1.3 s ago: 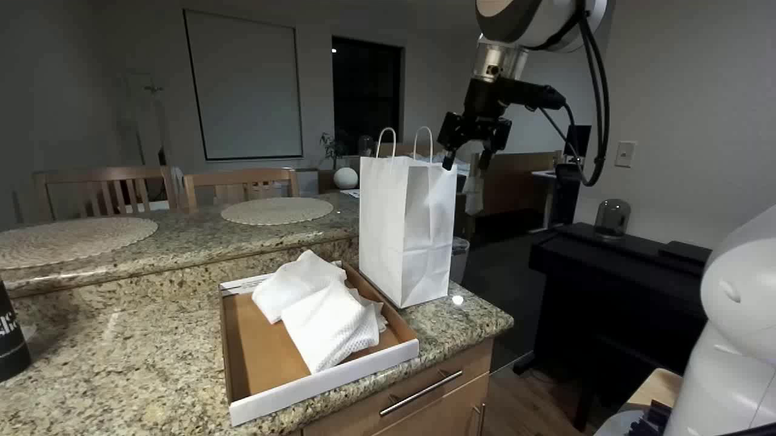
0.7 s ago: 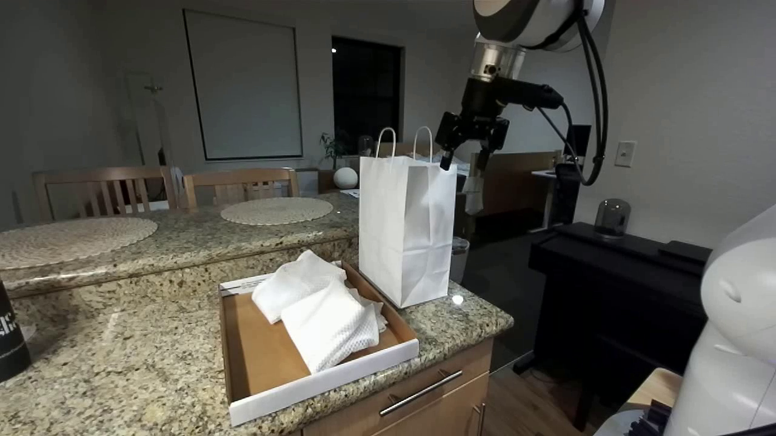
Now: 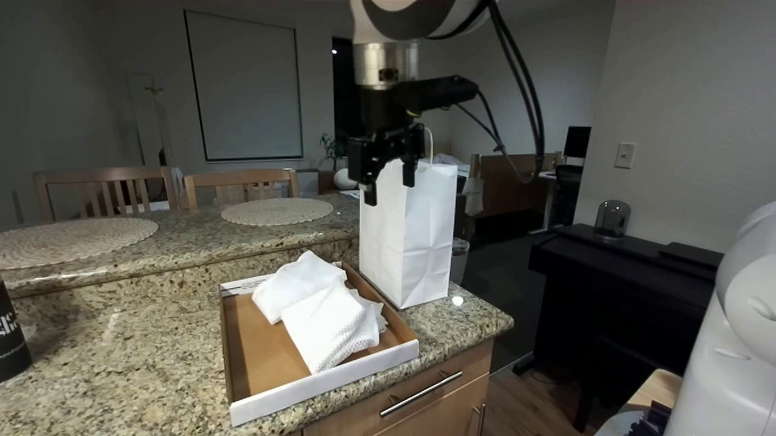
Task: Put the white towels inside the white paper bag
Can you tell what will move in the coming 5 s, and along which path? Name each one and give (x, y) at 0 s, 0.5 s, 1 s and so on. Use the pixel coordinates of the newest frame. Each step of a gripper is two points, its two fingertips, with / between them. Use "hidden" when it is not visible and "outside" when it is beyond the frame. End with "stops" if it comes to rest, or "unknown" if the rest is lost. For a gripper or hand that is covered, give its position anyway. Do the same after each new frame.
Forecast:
white textured towel: (330, 325) (330, 325) (330, 325) (330, 325) (332, 325) (347, 322) (350, 321) (350, 321) (353, 320) (367, 316) (372, 314)
white towel: (296, 285) (296, 285) (296, 285) (296, 285) (297, 285) (310, 283) (314, 282) (314, 282) (315, 282) (323, 280) (324, 280)
folded white towel: (341, 315) (341, 315) (341, 315) (341, 315) (342, 315) (352, 312) (355, 311) (355, 311) (357, 311) (366, 308) (368, 307)
shallow cardboard tray: (308, 340) (308, 340) (308, 340) (308, 340) (309, 340) (323, 336) (326, 334) (326, 334) (328, 334) (339, 329) (341, 329)
gripper: (409, 185)/(374, 202) (334, 228)/(290, 252) (312, 264)/(265, 287) (323, 289)/(280, 312) (316, 315)/(276, 340) (339, 317)/(305, 346) (342, 303)/(308, 330) (354, 301)/(320, 327) (341, 308)/(306, 334) (362, 309)/(331, 336) (370, 300)/(340, 328)

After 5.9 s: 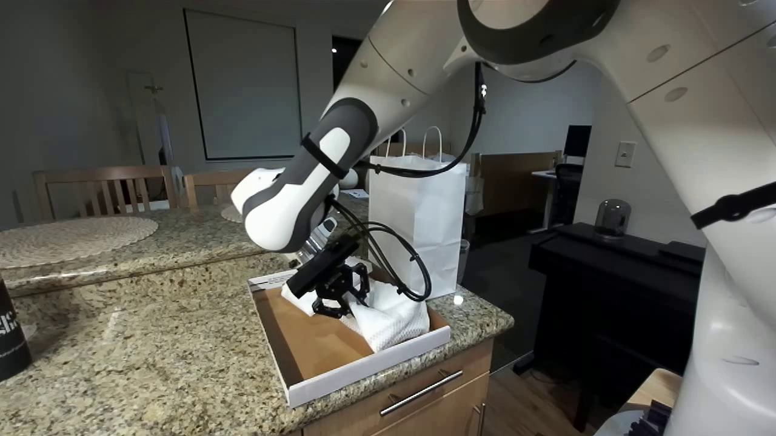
white textured towel: (383, 311) (367, 292) (350, 273) (328, 209) (338, 146) (366, 87) (414, 57) (439, 83) (433, 111) (424, 124) (416, 137)
gripper: (371, 312)/(362, 321) (365, 315)/(361, 318) (348, 265)/(344, 267) (331, 171)/(325, 173) (328, 180)/(323, 182) (360, 90)/(355, 90) (427, 32)/(422, 31) (446, 71)/(442, 70) (417, 88)/(413, 87) (394, 99)/(390, 99) (408, 118)/(405, 117)

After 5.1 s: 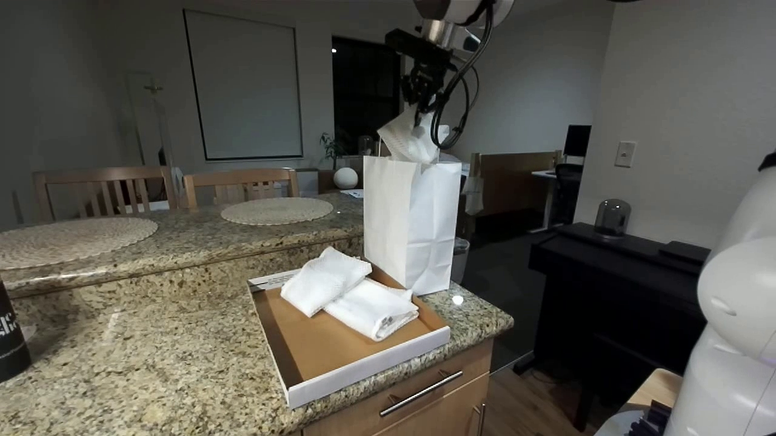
white textured towel: (413, 140) (412, 147) (413, 158) (416, 170) hidden hidden hidden hidden hidden hidden hidden
gripper: (415, 126)/(412, 124) (421, 140)/(419, 138) (416, 142)/(408, 137) (421, 127)/(403, 113) (420, 109)/(393, 90) (391, 108)/(351, 92) (360, 144)/(311, 140) (363, 176)/(316, 185) (354, 169)/(309, 180) (313, 197)/(275, 216) (325, 237)/(292, 258)

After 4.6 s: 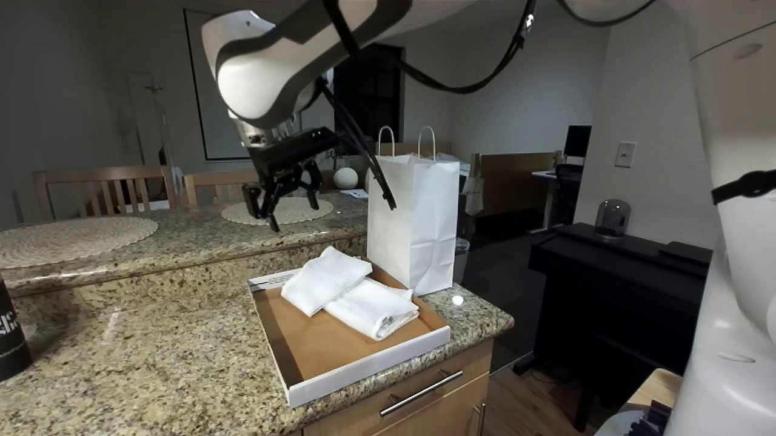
white towel: (325, 280) (325, 280) (325, 280) (325, 280) (325, 280) (329, 279) (335, 277) stops
gripper: (314, 207)/(277, 227) (322, 241)/(289, 262) (307, 249)/(274, 272) (306, 267)/(274, 291) (315, 280)/(287, 305) (323, 280)/(296, 304) (330, 276)/(303, 300) (334, 275)/(308, 298) (340, 274)/(316, 297) (333, 282)/(322, 293) (322, 291)/(320, 293)

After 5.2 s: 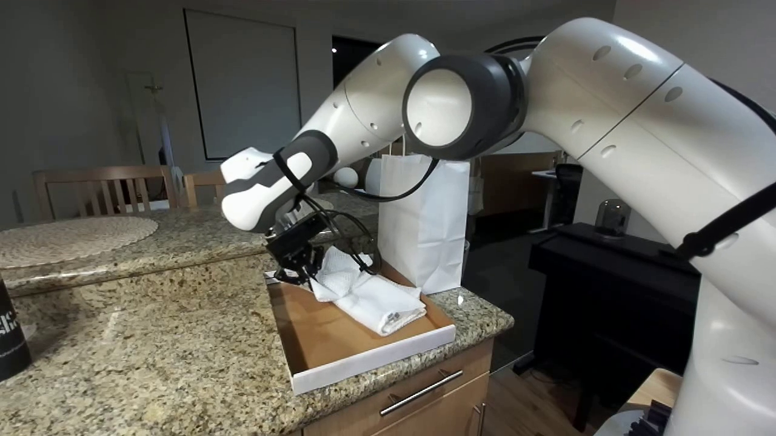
white towel: (338, 274) (331, 273) (318, 292) (318, 293) (318, 294) (317, 298) (315, 302) (313, 302) (310, 303) (306, 291) (301, 264)
gripper: (318, 288)/(315, 290) (310, 258)/(307, 260) (313, 216)/(310, 218) (328, 252)/(316, 260) (344, 279)/(319, 296) (340, 293)/(309, 311) (336, 301)/(313, 314) (321, 310)/(312, 314) (309, 314)/(306, 316) (305, 295)/(302, 296) (300, 242)/(297, 243)

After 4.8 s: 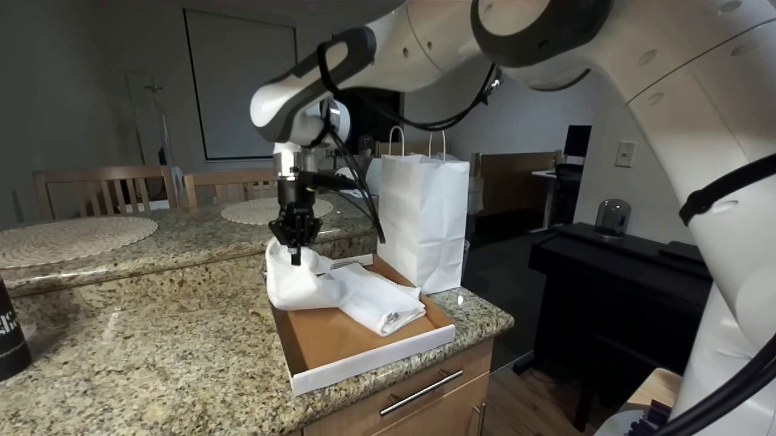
white towel: (301, 277) (301, 244) (322, 162) (367, 97) (378, 75) (392, 68) (410, 63) (428, 58) (411, 97) (412, 127) (431, 145)
gripper: (301, 265)/(298, 266) (301, 199)/(298, 200) (322, 112)/(318, 113) (376, 32)/(372, 32) (384, 25)/(380, 26) outside outside (440, 13)/(437, 13) (420, 52)/(417, 52) (410, 85)/(406, 86) (438, 104)/(435, 105)

